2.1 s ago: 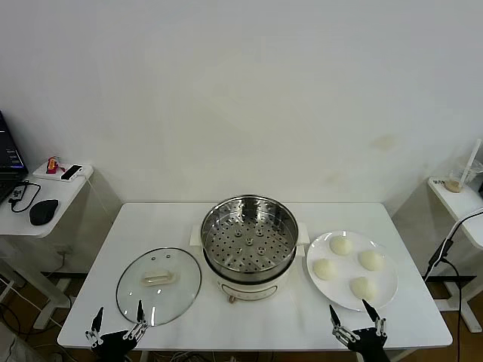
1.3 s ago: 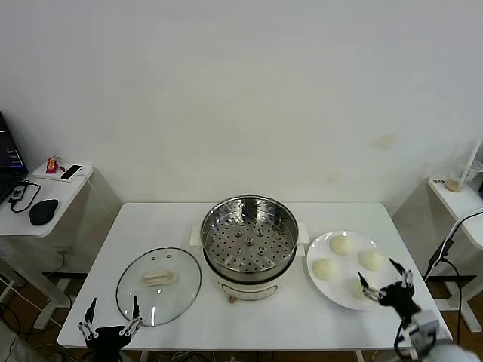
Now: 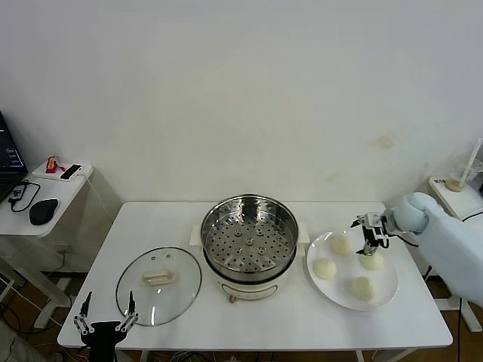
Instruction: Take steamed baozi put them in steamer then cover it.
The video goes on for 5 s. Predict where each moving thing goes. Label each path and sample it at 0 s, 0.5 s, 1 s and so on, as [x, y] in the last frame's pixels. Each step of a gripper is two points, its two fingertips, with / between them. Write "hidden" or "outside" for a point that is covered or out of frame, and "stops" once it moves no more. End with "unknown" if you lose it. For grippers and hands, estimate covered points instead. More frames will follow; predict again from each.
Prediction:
white baozi: [341, 245] [341, 245] [340, 244] [342, 233] [331, 205] [297, 187] [261, 206] [248, 213] [245, 215] stops
robot's left gripper: [94, 293]/[133, 292] [91, 293]/[130, 292] [91, 292]/[130, 291] [91, 292]/[130, 291] [92, 290]/[130, 289] [83, 290]/[122, 289] [71, 289]/[112, 287] [67, 290]/[109, 286] [66, 290]/[107, 287] [67, 288]/[108, 285] [71, 278]/[112, 277]
robot's right gripper: [350, 230]/[354, 254] [343, 232]/[348, 255] [341, 235]/[345, 252] [343, 222]/[347, 240] [325, 183]/[330, 203] [272, 178]/[282, 197] [244, 203]/[261, 217] [240, 209]/[259, 218] [234, 209]/[256, 218] [240, 195]/[263, 211] [291, 184]/[307, 209]

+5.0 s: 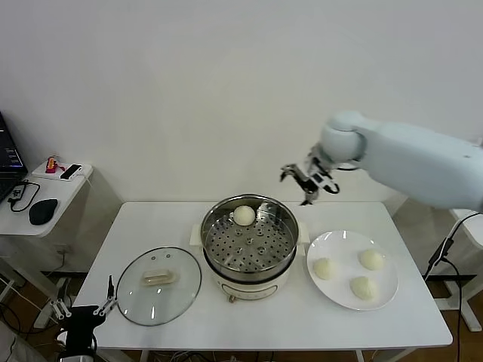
white baozi: [325, 268] [325, 268] [325, 268] [325, 268] [325, 267] [328, 259] [326, 222] [295, 218] [257, 223] [226, 228] [225, 232]
robot's right gripper: [295, 185]/[310, 210] [331, 216]/[342, 244] [333, 244]/[342, 271] [326, 255]/[335, 281] [323, 258]/[329, 279] [328, 254]/[333, 270] [325, 209]/[330, 226] [279, 192]/[283, 211] [239, 211]/[241, 230] [226, 222]/[227, 240] [228, 219]/[229, 244]

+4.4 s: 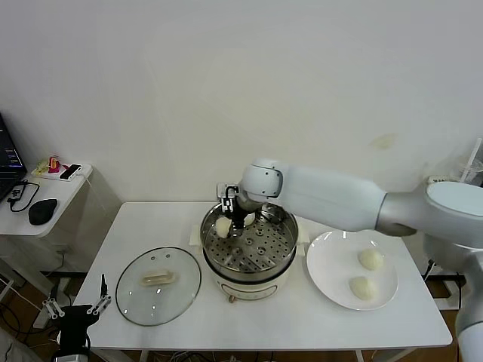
white baozi: [363, 287] [363, 287] [363, 287] [363, 287] [363, 287] [363, 287] [364, 286] [364, 284] [364, 267] [345, 223] [296, 206]
robot's left gripper: [63, 277]/[105, 275] [63, 277]/[105, 275] [64, 275]/[106, 273] [71, 273]/[113, 272] [75, 275]/[116, 276] [71, 281]/[112, 281] [69, 283]/[110, 282] [69, 283]/[110, 282] [70, 282]/[111, 282] [71, 280]/[112, 280] [65, 283]/[107, 281]
robot's right gripper: [227, 220]/[228, 238] [228, 222]/[228, 244] [243, 205]/[247, 232] [302, 205]/[312, 232] [356, 239]/[367, 268] [368, 265]/[378, 293] [363, 272]/[372, 300] [361, 276]/[367, 297] [362, 257]/[368, 278] [342, 204]/[347, 225] [286, 195]/[294, 216]

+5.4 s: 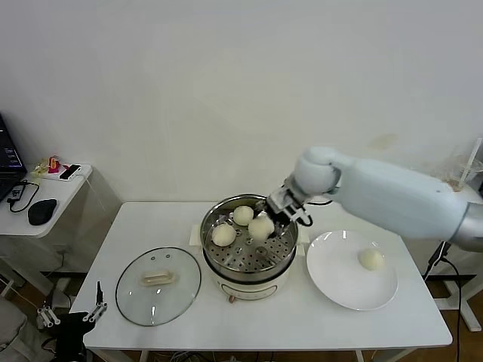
white baozi: [260, 228] [248, 251] [248, 256] stops
white baozi: [371, 259] [371, 259] [371, 259] [371, 259] [371, 259] [371, 259] [371, 259] [372, 258] [372, 257] [372, 241] [338, 204]
robot's left gripper: [58, 285]/[100, 282] [55, 285]/[98, 282] [55, 284]/[98, 281] [56, 280]/[98, 278] [65, 274]/[106, 273] [71, 274]/[111, 274] [71, 278]/[111, 278] stops
robot's right gripper: [253, 222]/[267, 240] [239, 247]/[257, 261] [235, 245]/[260, 261] [256, 206]/[277, 228] [318, 196]/[329, 223] [369, 228]/[377, 254] [377, 244]/[384, 270] [370, 247]/[377, 272] [369, 250]/[374, 270] [370, 232]/[374, 252] [335, 193]/[338, 215]

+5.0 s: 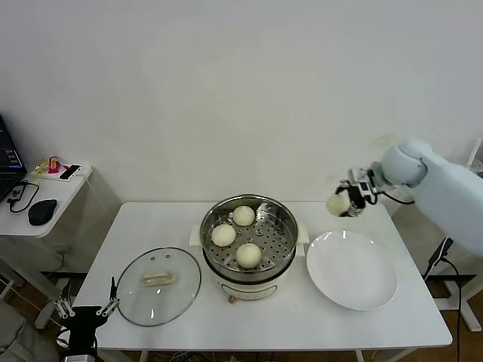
white baozi: [338, 204] [283, 201] [265, 219] [267, 229] [269, 232] stops
robot's left gripper: [74, 278]/[114, 278] [89, 278]/[127, 278] [88, 276]/[125, 276] [85, 275]/[123, 274] [83, 275]/[121, 274] [85, 271]/[123, 270] [94, 268]/[131, 266] [105, 268]/[141, 269] [107, 264]/[134, 278] [135, 268]/[147, 285] [147, 269]/[154, 287]
robot's right gripper: [335, 193]/[338, 215] [282, 190]/[285, 213] [266, 211]/[267, 233] [271, 219]/[272, 240] [271, 219]/[272, 243] [269, 200]/[269, 227] [267, 176]/[253, 203] [331, 193]/[303, 206] [397, 244]/[364, 245] [414, 264]/[379, 262] [414, 273]/[379, 270]

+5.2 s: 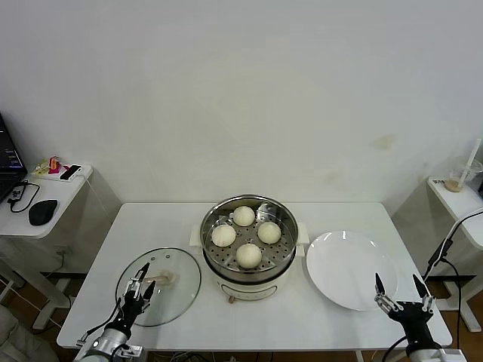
glass lid with cream handle: [158, 287] [158, 287] [158, 286] [152, 282] [132, 271] [121, 248] [153, 228] [196, 220] [228, 220] [240, 225] [244, 228]
robot's left gripper: [149, 266]/[155, 284] [151, 255]/[156, 272] [154, 256]/[158, 268] [156, 260]/[156, 262] [136, 250]/[137, 251] [112, 222]/[112, 223] [147, 200]/[148, 202] [198, 193]/[199, 195] [232, 195]/[232, 197] [243, 197]/[243, 199] [247, 203]/[247, 205]
robot's right gripper: [415, 276]/[380, 273] [413, 279]/[378, 277] [408, 279]/[373, 277] [405, 277]/[370, 277] [399, 276]/[365, 277] [394, 277]/[360, 278] [384, 278]/[351, 282] [376, 282]/[343, 286] [369, 284]/[337, 290] [367, 286]/[336, 292] [364, 286]/[333, 293]

